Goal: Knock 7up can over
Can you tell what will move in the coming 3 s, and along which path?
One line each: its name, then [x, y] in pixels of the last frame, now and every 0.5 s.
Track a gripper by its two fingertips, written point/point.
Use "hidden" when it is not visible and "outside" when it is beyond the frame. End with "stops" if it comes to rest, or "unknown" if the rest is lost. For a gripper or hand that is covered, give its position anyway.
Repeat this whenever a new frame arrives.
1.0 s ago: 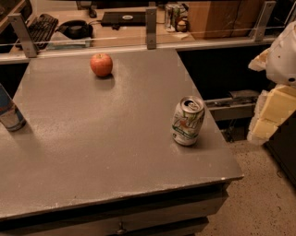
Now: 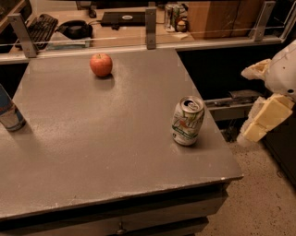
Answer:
7up can: [188, 121] [188, 121] [188, 121] [188, 121] [178, 118] [157, 117] [125, 124]
robot gripper: [241, 141]/[243, 74] [221, 145]/[227, 80] [198, 146]/[208, 83] [180, 145]/[191, 84] [157, 134]/[170, 74] [133, 123]/[149, 65] [116, 119]/[133, 63]

